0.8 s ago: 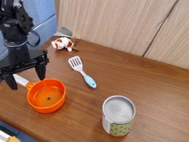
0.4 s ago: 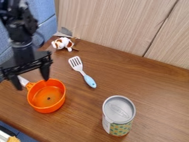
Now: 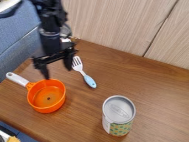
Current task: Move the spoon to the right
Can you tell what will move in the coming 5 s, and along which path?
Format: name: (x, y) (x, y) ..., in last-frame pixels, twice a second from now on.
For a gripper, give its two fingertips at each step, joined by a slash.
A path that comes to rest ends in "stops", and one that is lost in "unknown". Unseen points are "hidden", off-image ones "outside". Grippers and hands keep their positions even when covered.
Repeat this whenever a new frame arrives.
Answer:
white spatula with blue handle: (82, 72) (82, 72) (84, 71) (81, 74) (81, 62) (108, 66) (135, 69) stops
black robot gripper: (47, 79)/(69, 71) (70, 82)/(89, 75) (88, 82)/(102, 77) (84, 86)/(94, 82) (84, 74)/(93, 71) (106, 76)/(116, 76) (128, 79)/(138, 81) (125, 79)/(140, 82) (121, 73)/(142, 77) (114, 61)/(138, 65) (113, 59)/(137, 62)

